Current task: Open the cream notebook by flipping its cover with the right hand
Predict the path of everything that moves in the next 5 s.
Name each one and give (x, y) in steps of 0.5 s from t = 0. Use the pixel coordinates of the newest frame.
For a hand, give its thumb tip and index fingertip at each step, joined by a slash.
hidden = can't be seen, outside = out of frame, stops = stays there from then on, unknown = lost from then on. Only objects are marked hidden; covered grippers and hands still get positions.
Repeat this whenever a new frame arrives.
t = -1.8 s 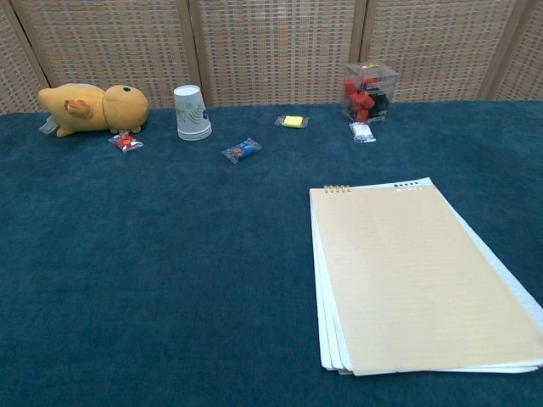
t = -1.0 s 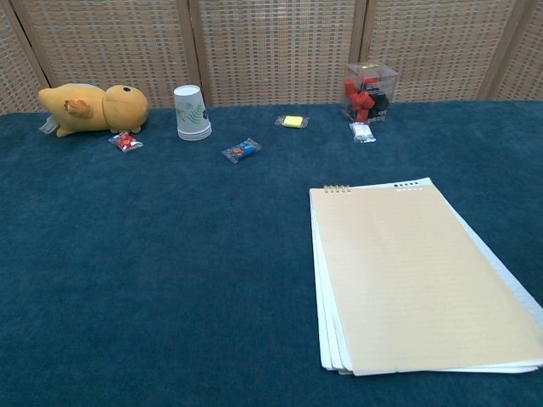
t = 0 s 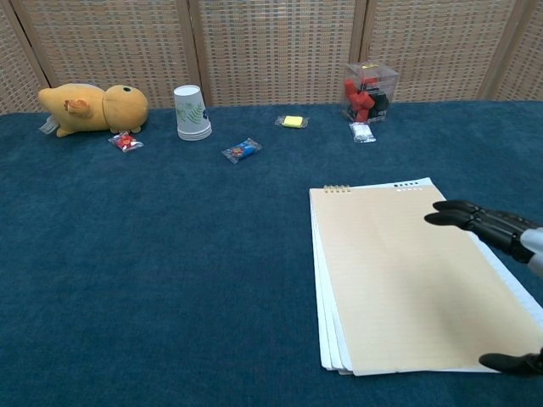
cream spiral notebook: (417, 280) (417, 280) (417, 280) (417, 280) (410, 268) (400, 253) (393, 241) (390, 237) (388, 235) (386, 234) (382, 230)
right robot hand: (479, 360)/(424, 218) (467, 372)/(414, 237) (460, 378)/(411, 249) (456, 377)/(414, 254) (450, 348)/(416, 252) (443, 323)/(414, 238) (435, 285)/(409, 210) (418, 263)/(393, 197) (404, 268)/(378, 206) (396, 277)/(365, 216) (385, 272)/(356, 215)

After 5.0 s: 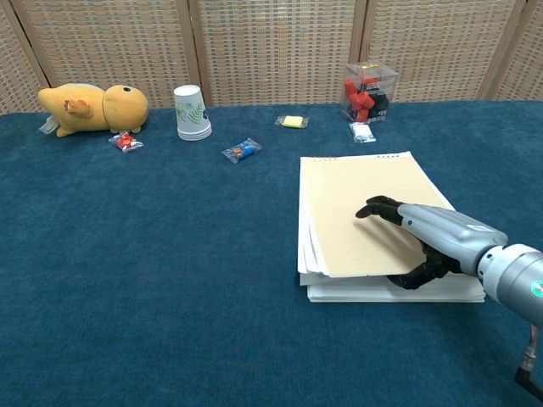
cream spiral notebook: (382, 230) (386, 220) (397, 224) (424, 258) (451, 299) (469, 329) (477, 332) (465, 297) (439, 260) (423, 242) (412, 230)
right robot hand: (385, 272)/(356, 215) (400, 218)/(380, 181) (421, 197)/(408, 172) (461, 235)/(446, 209) (510, 299)/(490, 267) (541, 360)/(519, 321) outside (505, 207)/(489, 168) (432, 126)/(409, 93) (397, 94)/(373, 63) (370, 65)/(346, 37)

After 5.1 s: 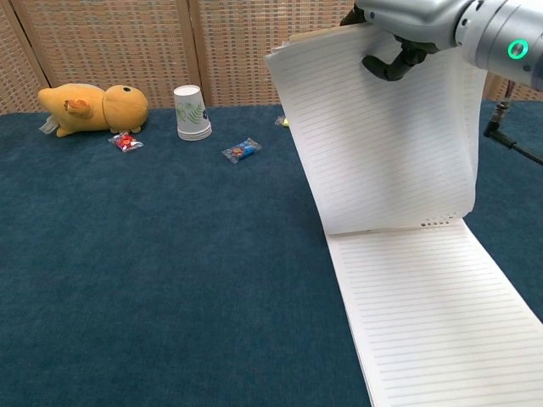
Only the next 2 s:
cream spiral notebook: (410, 228) (403, 231) (405, 246) (404, 252) (403, 256)
right robot hand: (364, 59)/(340, 32) (349, 69)/(327, 40) (360, 116)/(333, 67) (367, 122)/(330, 51) (371, 125)/(328, 42)

